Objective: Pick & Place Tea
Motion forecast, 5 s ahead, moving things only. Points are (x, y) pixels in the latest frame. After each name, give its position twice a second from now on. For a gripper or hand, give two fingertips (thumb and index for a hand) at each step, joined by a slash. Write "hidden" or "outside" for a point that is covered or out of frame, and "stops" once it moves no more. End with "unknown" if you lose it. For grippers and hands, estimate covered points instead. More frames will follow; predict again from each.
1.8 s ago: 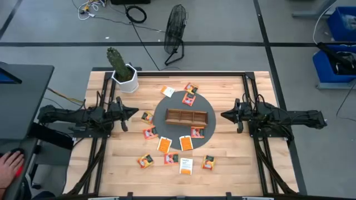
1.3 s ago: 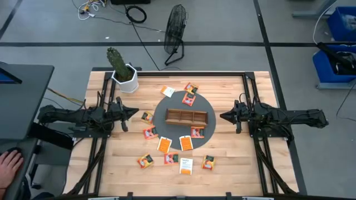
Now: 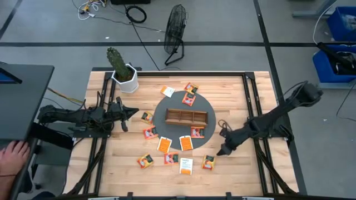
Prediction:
robot's right gripper: (217, 155)/(219, 153) (212, 161)/(215, 158) (212, 167)/(212, 166) (210, 159)/(210, 159) (211, 142)/(211, 142) (209, 122)/(209, 122) (203, 112)/(203, 112) (206, 112)/(206, 112) (206, 112)/(206, 112) (208, 113)/(208, 113) (208, 113)/(210, 108)

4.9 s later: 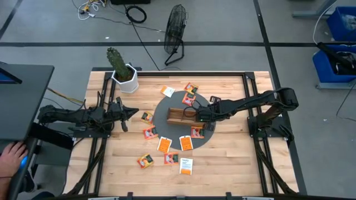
red tea packet: (197, 132) (197, 132) (197, 132) (197, 132) (197, 131) (196, 130) (195, 129) (192, 131) (189, 132) (181, 129) (175, 126)
human hand: (6, 149)/(13, 143) (6, 149)/(13, 143) (6, 149)/(14, 142) (6, 149)/(14, 142) (6, 148)/(15, 142) (6, 148)/(15, 142) (6, 149)/(14, 142) (4, 152)/(11, 145) (2, 155)/(8, 148) outside outside
robot's left gripper: (139, 109)/(139, 110) (139, 110)/(139, 110) (139, 110)/(139, 110) (139, 110)/(139, 110) (139, 110)/(139, 110) (139, 110)/(139, 110) (139, 110)/(139, 110) (140, 113)/(140, 113) (143, 117)/(143, 117) (149, 115)/(149, 120) (159, 117)/(159, 125)
robot's right gripper: (207, 114)/(208, 110) (210, 116)/(212, 110) (204, 140)/(203, 134) (205, 140)/(203, 134) (203, 137)/(202, 132) (202, 136)/(201, 132) (201, 133)/(201, 133) (195, 135)/(195, 135) (189, 133)/(189, 133) (183, 131)/(183, 131) (178, 129)/(178, 129)

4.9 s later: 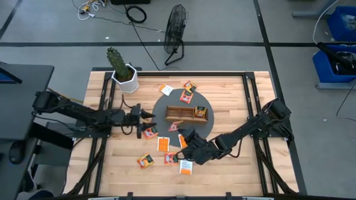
robot's left gripper: (156, 116)/(157, 124) (166, 120)/(166, 129) (169, 119)/(170, 128) (173, 120)/(173, 127) (169, 122)/(170, 129) (172, 121)/(172, 128) (172, 122)/(172, 124) (172, 122)/(172, 122) (174, 126)/(174, 127) stops
robot's right gripper: (178, 129)/(178, 129) (178, 125)/(178, 125) (176, 124)/(176, 124) (175, 122)/(175, 122) (177, 122)/(177, 122) (177, 121)/(177, 121) (175, 122)/(175, 122) (186, 126)/(186, 122) (185, 129)/(185, 123) (181, 128)/(181, 126) (184, 124)/(184, 124)

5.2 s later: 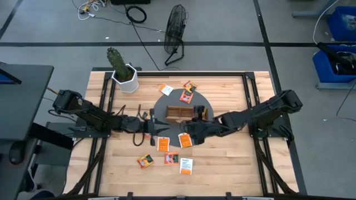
red tea packet: (180, 121) (186, 112) (189, 106) (188, 108) stops
robot's left gripper: (169, 125)/(169, 128) (161, 123)/(161, 127) (157, 121)/(157, 124) (157, 120)/(157, 124) (157, 120)/(157, 124) (157, 120)/(157, 124) (154, 113)/(155, 116) (154, 114)/(155, 117) (156, 126)/(156, 129) (155, 149)/(155, 149) (148, 163)/(148, 163)
robot's right gripper: (187, 121)/(187, 121) (190, 108)/(190, 108) (192, 106)/(192, 106) (190, 108)/(190, 108) (189, 108)/(190, 107) (190, 106)/(191, 100) (184, 109)/(184, 103) (181, 116)/(180, 111) (190, 123)/(190, 119) (196, 132)/(195, 129) (197, 138)/(197, 134)

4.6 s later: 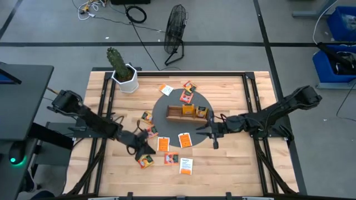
yellow tea packet: (145, 161) (145, 161) (145, 161) (145, 161) (147, 161) (150, 161) (154, 158) (163, 150) (174, 137) (178, 130) (179, 127)
robot's left gripper: (156, 154)/(156, 154) (146, 163)/(146, 163) (135, 159)/(138, 162) (134, 158)/(140, 162) (138, 158)/(141, 161) (144, 158)/(144, 158) (148, 155)/(148, 155) (156, 147)/(156, 147) (168, 134)/(168, 134) (172, 124)/(172, 124) (172, 124)/(172, 124)
robot's right gripper: (196, 134)/(196, 131) (198, 139)/(197, 135) (199, 141)/(198, 138) (199, 142)/(198, 139) (199, 142)/(198, 139) (199, 142)/(198, 139) (199, 142)/(198, 138) (197, 139)/(196, 135) (194, 133)/(194, 124) (189, 126)/(189, 119) (184, 125)/(185, 117)

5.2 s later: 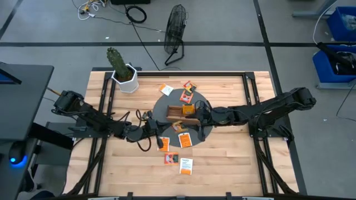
yellow tea packet: (179, 127) (180, 126) (187, 121) (193, 117) (200, 113) (200, 112) (200, 112) (199, 113) (198, 114) (199, 114) hidden
robot's left gripper: (172, 124)/(172, 124) (172, 123)/(172, 123) (172, 123)/(172, 123) (172, 124)/(173, 126) (170, 129)/(171, 131) (169, 134)/(169, 137) (161, 131)/(160, 134) (153, 127)/(153, 129) stops
robot's right gripper: (184, 125)/(185, 117) (184, 125)/(185, 117) (184, 123)/(185, 119) (190, 121)/(190, 120) (205, 109)/(205, 109) (205, 108)/(205, 108) (206, 109)/(206, 109) (203, 111)/(203, 111) (202, 108)/(202, 106) (202, 111)/(203, 103) (193, 128)/(192, 120)

